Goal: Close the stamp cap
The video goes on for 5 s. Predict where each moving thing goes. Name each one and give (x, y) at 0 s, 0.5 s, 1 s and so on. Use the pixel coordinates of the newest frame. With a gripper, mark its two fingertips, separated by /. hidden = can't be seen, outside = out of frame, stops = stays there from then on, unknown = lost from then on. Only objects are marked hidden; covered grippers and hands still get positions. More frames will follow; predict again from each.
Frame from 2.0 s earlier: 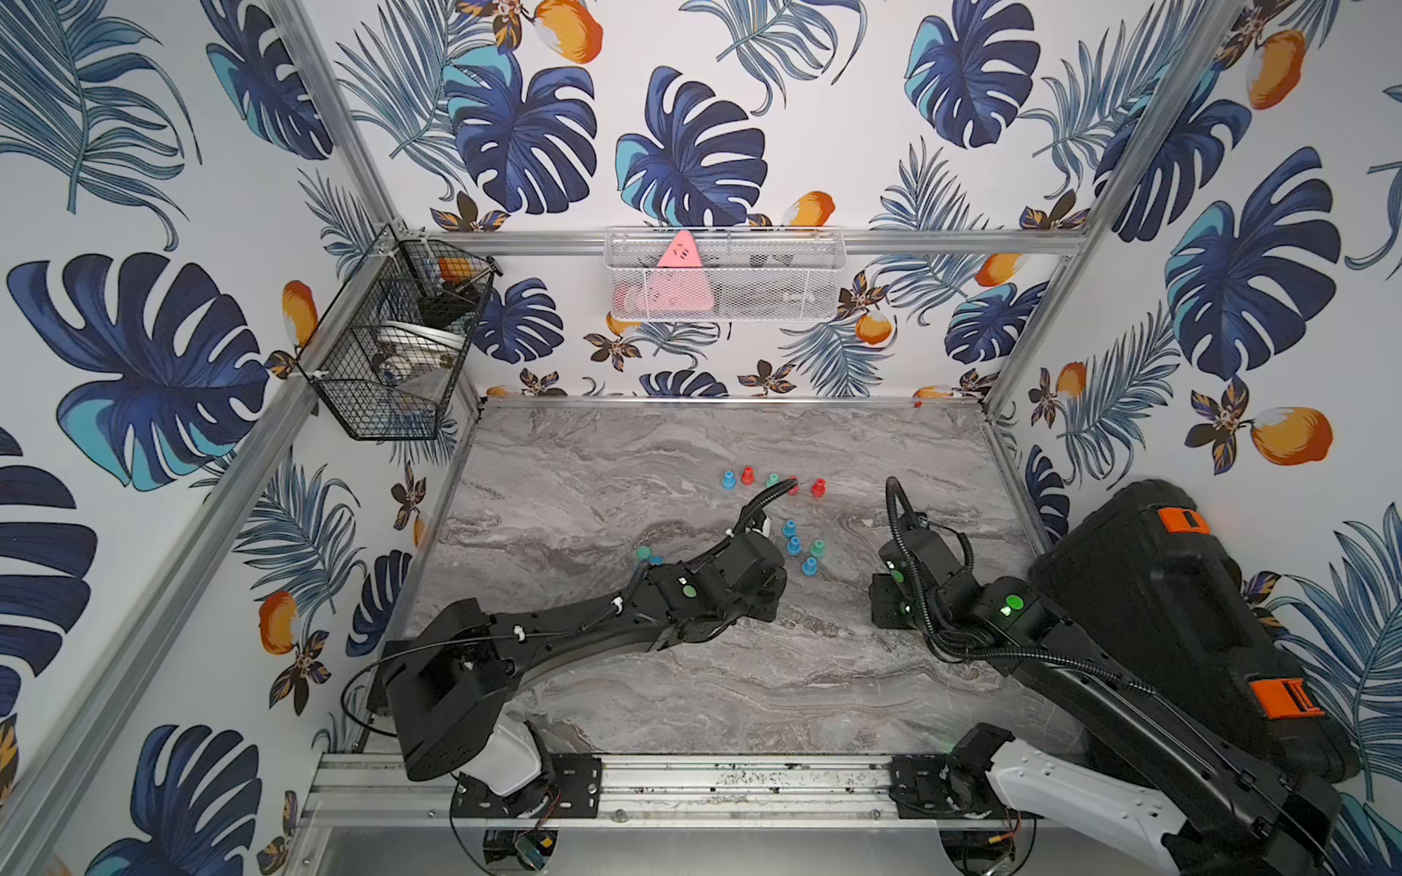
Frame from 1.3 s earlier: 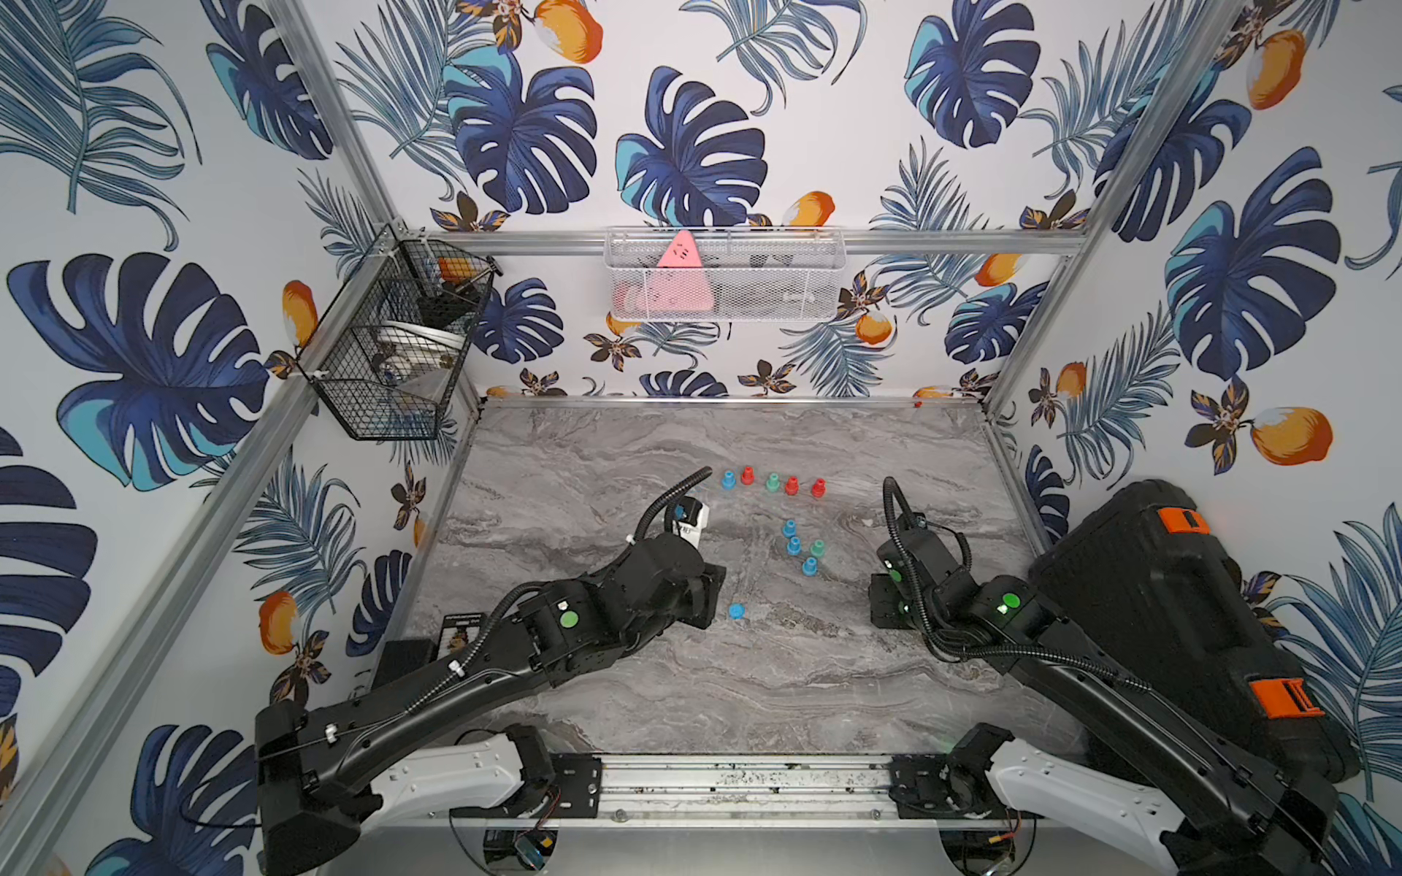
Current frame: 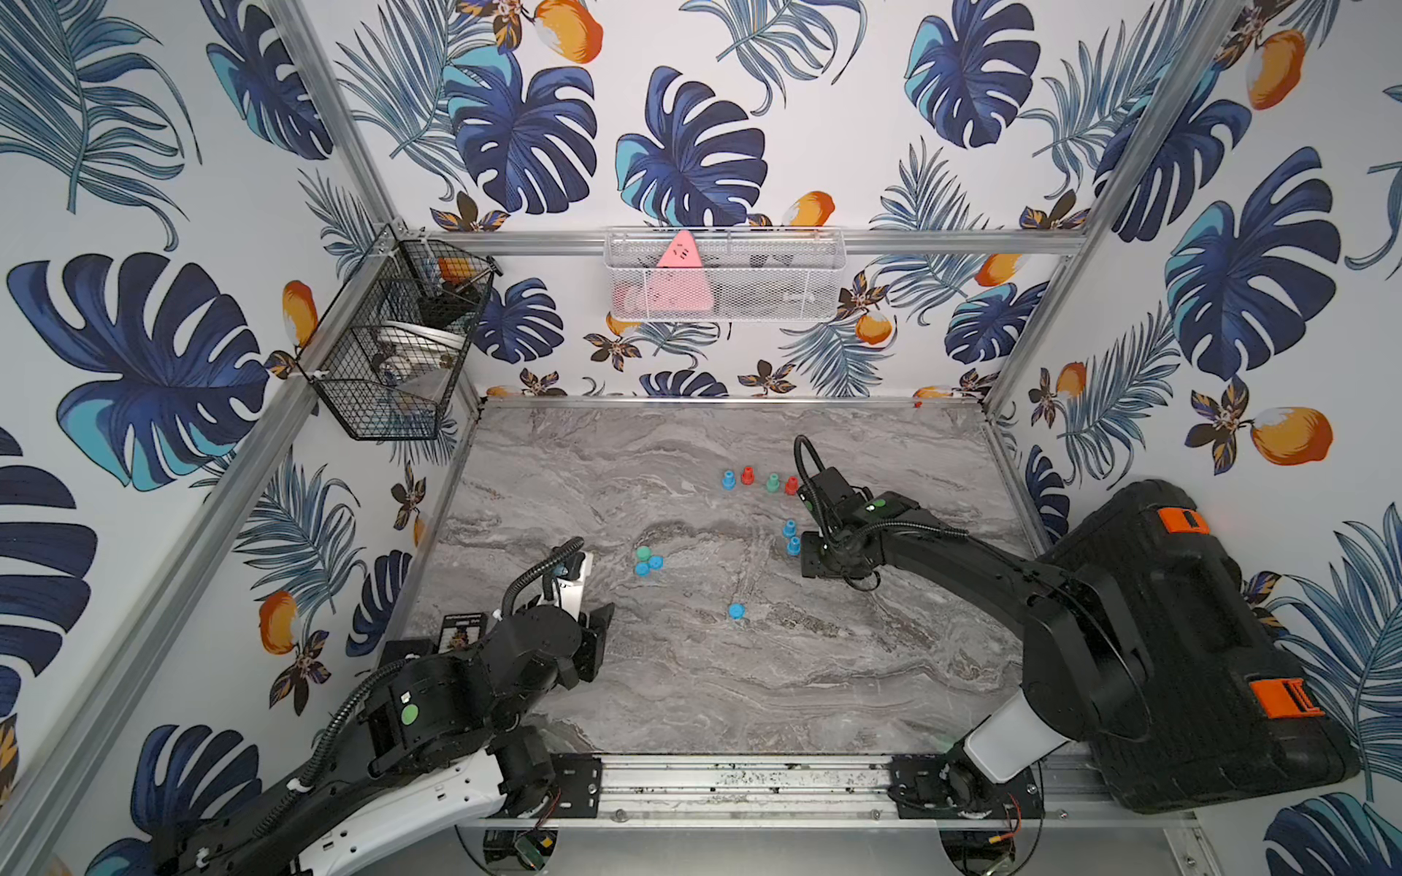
robot's right gripper: (806, 566)/(834, 567) (800, 562)/(824, 563) (799, 562)/(820, 562) (804, 566)/(819, 566) (808, 565)/(819, 566) (804, 565)/(815, 565) (772, 568)/(783, 567) (746, 583)/(757, 580) (737, 598)/(747, 595) (731, 610)/(742, 607) (734, 614)/(744, 610)

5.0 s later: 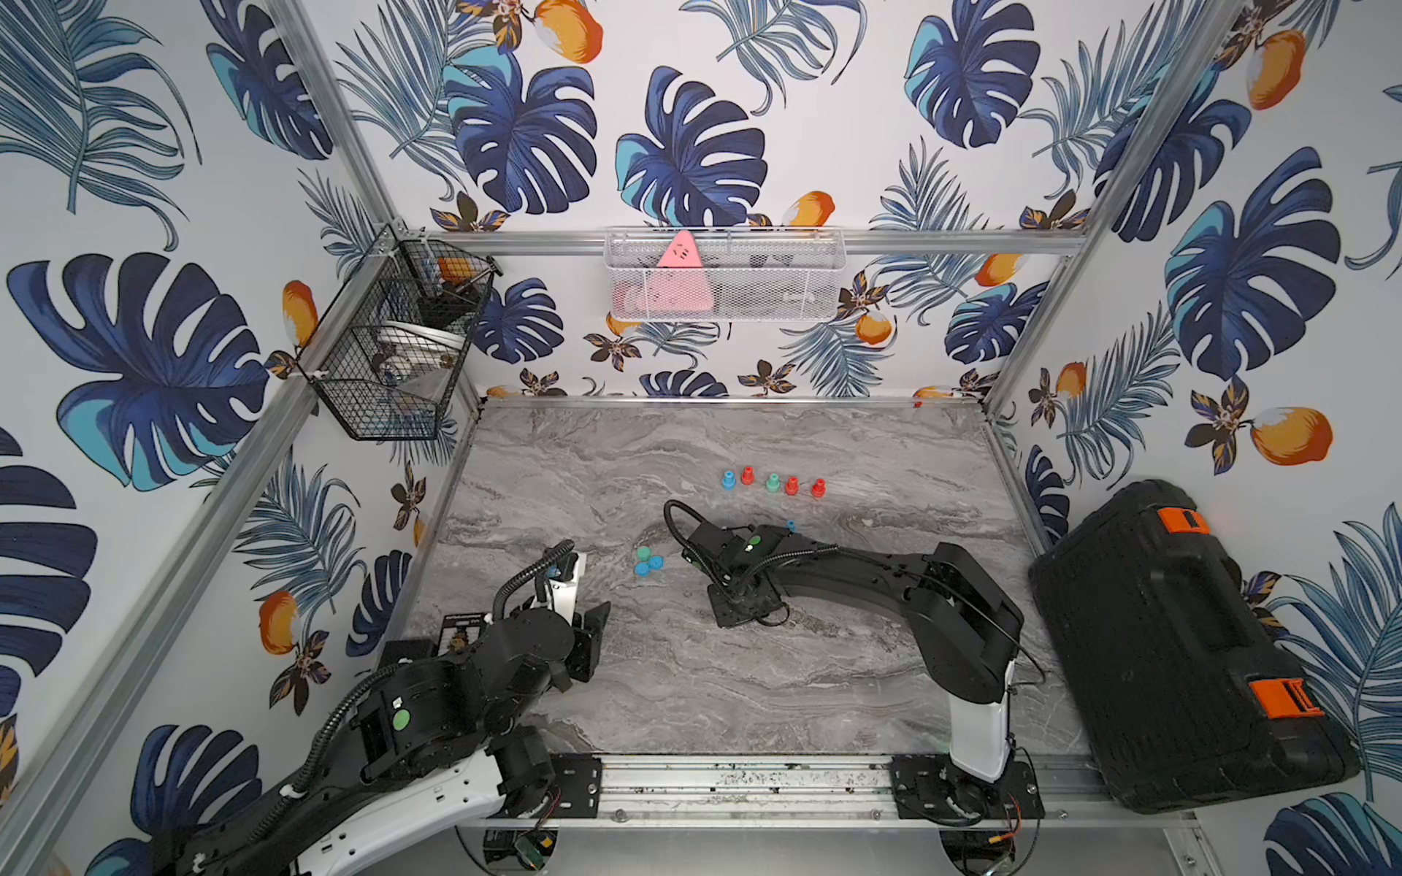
robot's right gripper: (734, 614)/(744, 610) (730, 609)/(740, 605) (732, 608)/(742, 605) (734, 609)/(744, 606) (731, 613)/(741, 610) (731, 617)/(741, 614) (725, 596)/(735, 593) (737, 549)/(747, 547) (782, 499)/(791, 499) (833, 485)/(843, 486) (841, 493)/(851, 494)

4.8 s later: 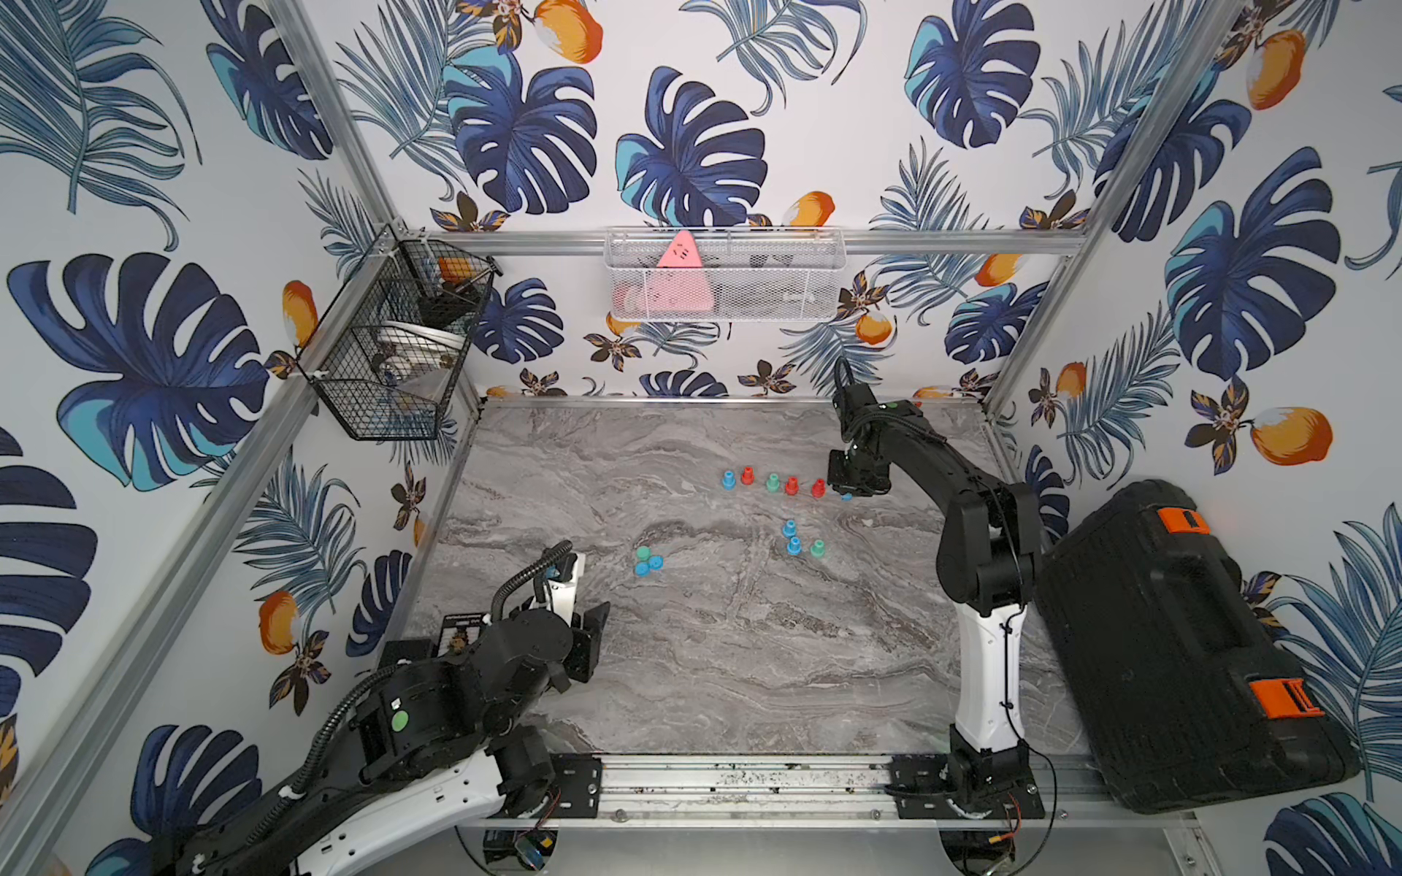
robot's left gripper: (577, 597)/(610, 607) (578, 597)/(610, 607) (577, 597)/(609, 606) (576, 596)/(608, 606) (575, 596)/(608, 605) (575, 596)/(607, 605) (576, 596)/(609, 606) (585, 597)/(617, 608) (636, 595)/(667, 605) (656, 576)/(683, 578) (654, 573)/(678, 571)
robot's right gripper: (842, 491)/(852, 492) (839, 492)/(848, 493) (836, 485)/(846, 486) (835, 490)/(848, 492) (833, 491)/(852, 494) (838, 514)/(859, 516) (864, 548)/(888, 551) (886, 591)/(911, 595) stops

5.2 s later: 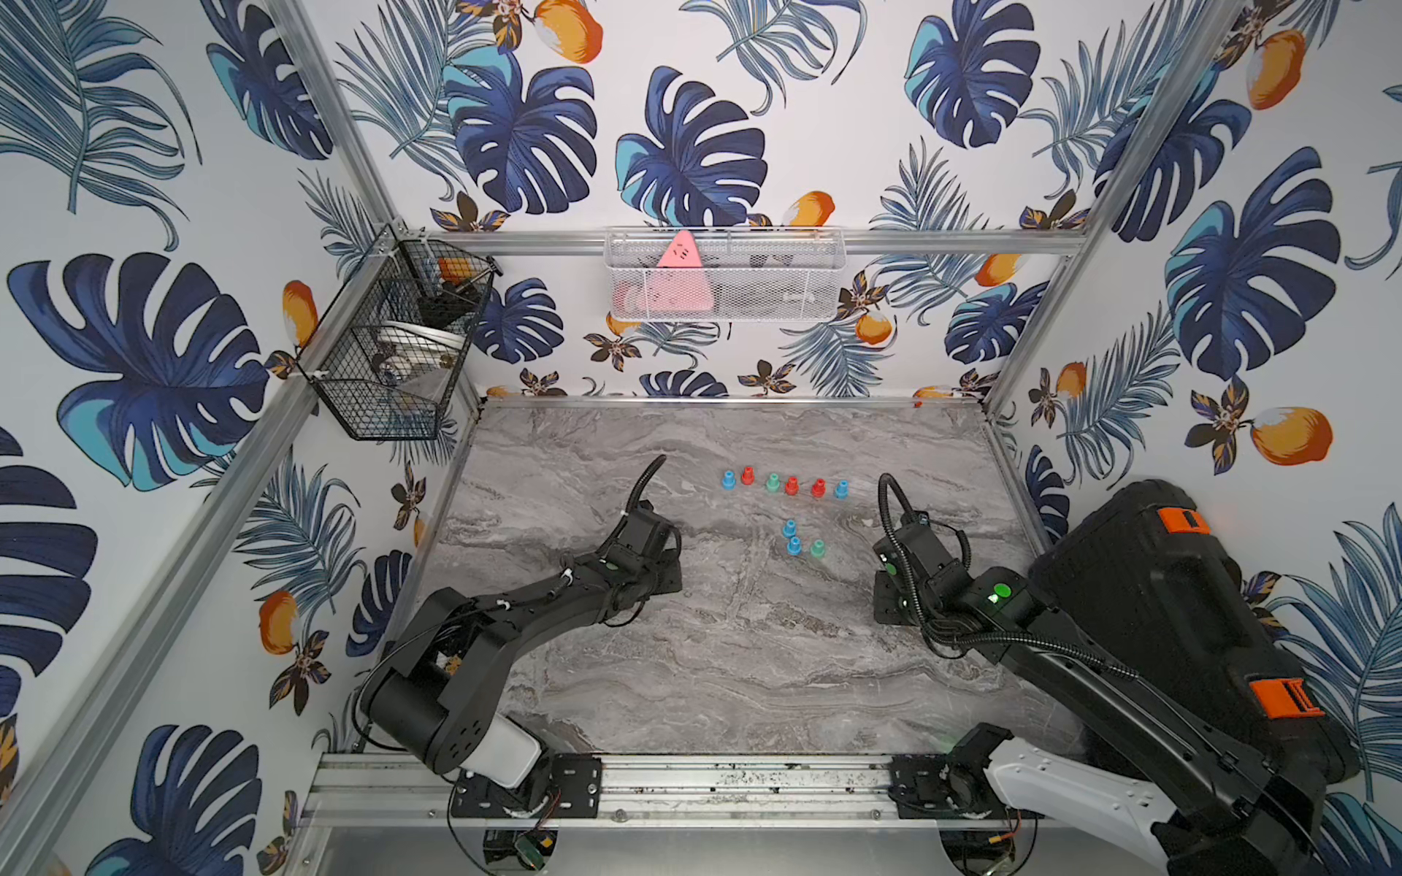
robot's left gripper: (655, 570)/(678, 567) (658, 561)/(680, 557) (659, 555)/(681, 552) (683, 576)/(706, 575) (726, 600)/(749, 603) (746, 609)/(770, 614) (748, 604)/(772, 610) (753, 585)/(777, 592) (729, 572)/(756, 580) (676, 572)/(705, 580) (620, 583)/(650, 592)

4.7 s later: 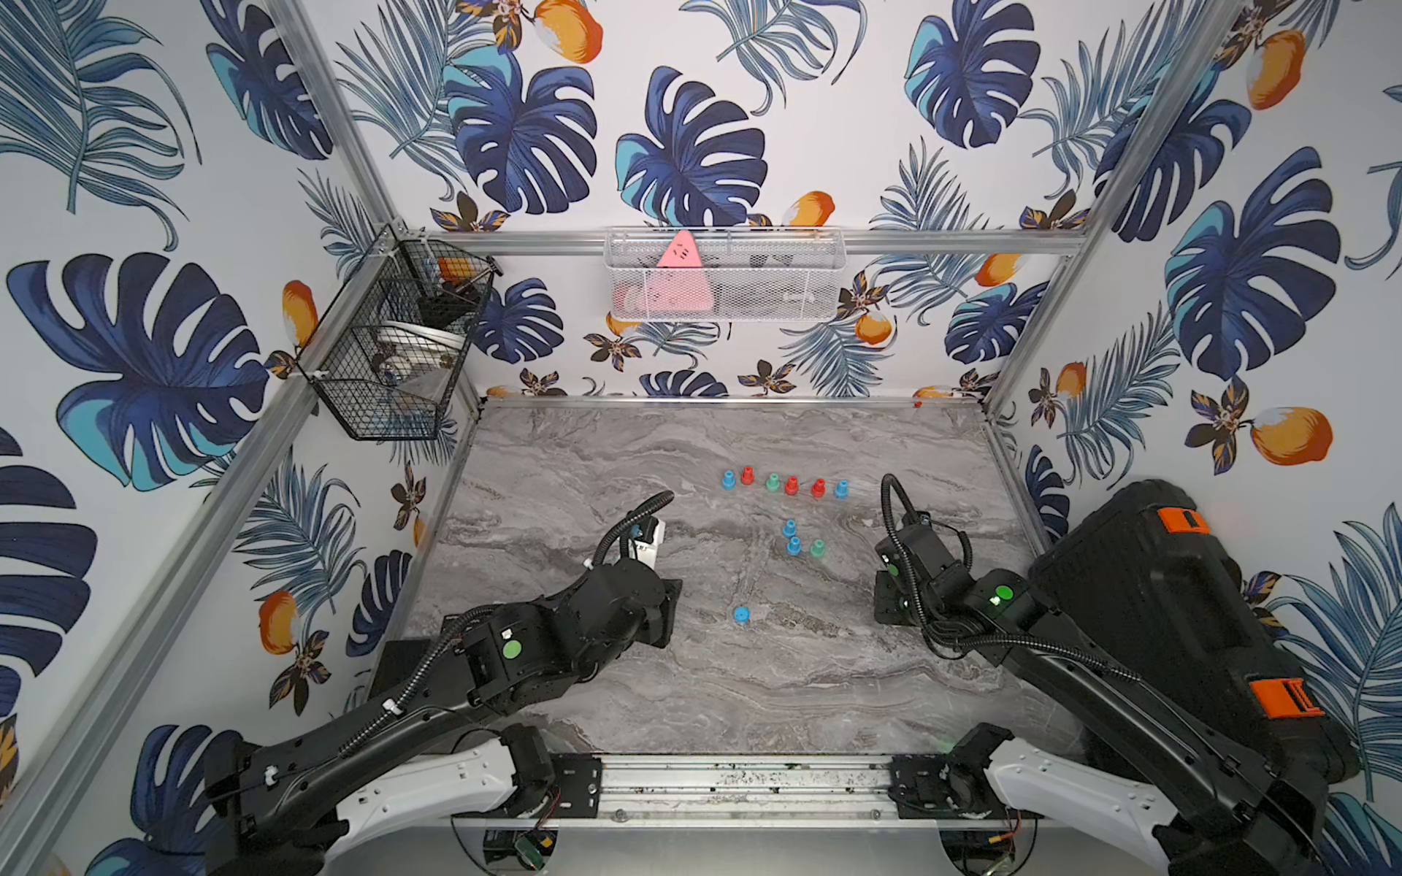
robot's left gripper: (652, 577)/(682, 585) (599, 591)/(630, 600) (583, 604)/(615, 613) (580, 602)/(612, 611) stops
robot's right gripper: (877, 590)/(907, 593) (876, 592)/(906, 594) (855, 581)/(884, 582) (802, 538)/(828, 537) (787, 524)/(809, 523) (785, 527)/(806, 526) (782, 525)/(801, 524) (783, 527)/(799, 526) (783, 529)/(796, 528) (782, 522)/(792, 521) (758, 537)/(768, 535)

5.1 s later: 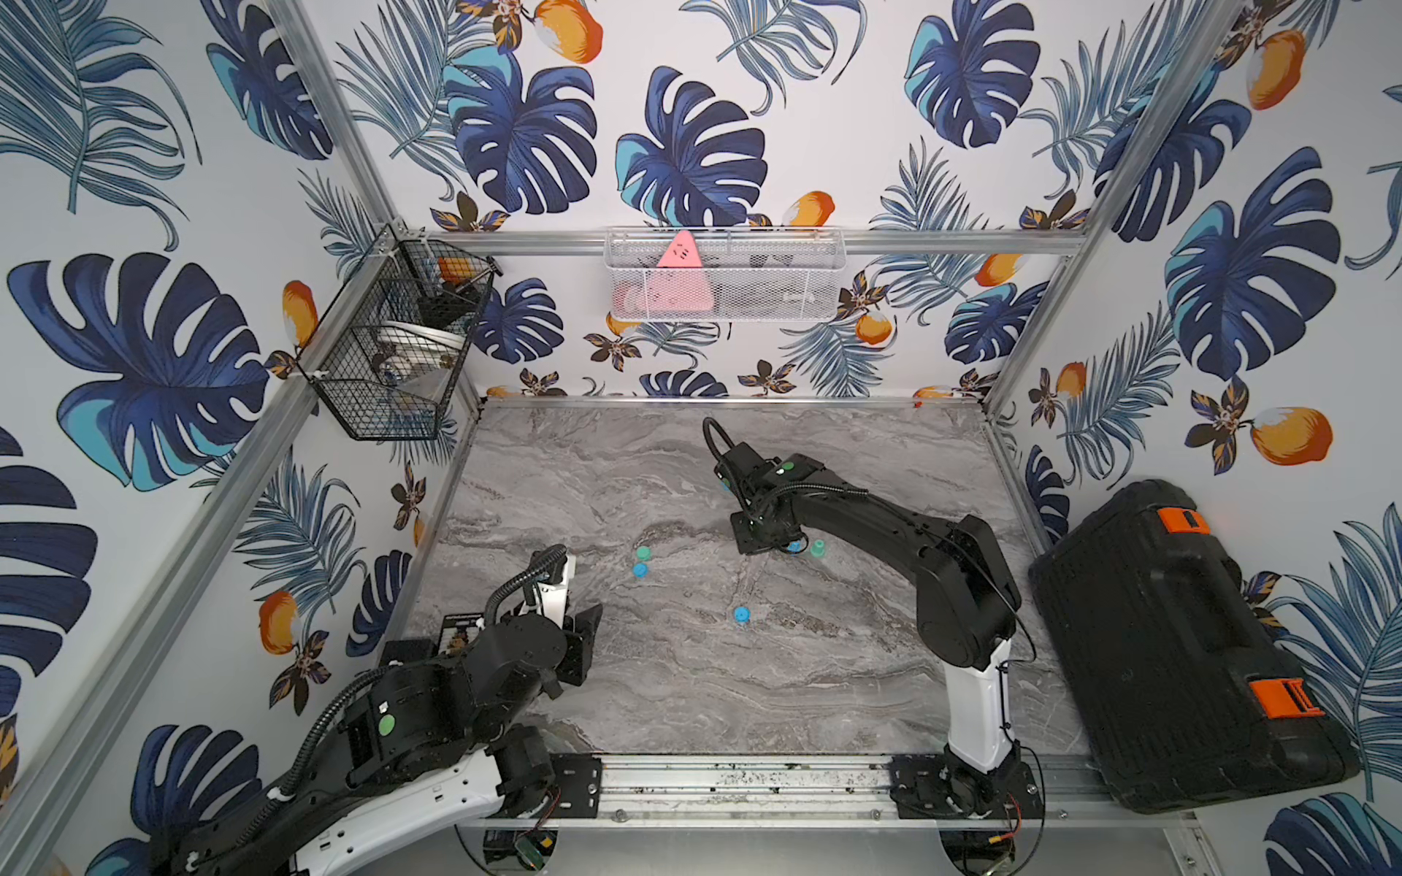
blue stamp body: (740, 613) (740, 613) (740, 613) hidden hidden hidden hidden hidden hidden hidden (861, 519)
robot's right gripper: (754, 544)/(764, 542) (743, 581)/(752, 578) (738, 597)/(748, 594) (738, 606)/(748, 603) (739, 610)/(749, 607) (738, 612)/(748, 609) (738, 615)/(748, 613) (733, 611)/(743, 608) (749, 576)/(759, 574) (828, 509)/(838, 510) (855, 514)/(864, 516)

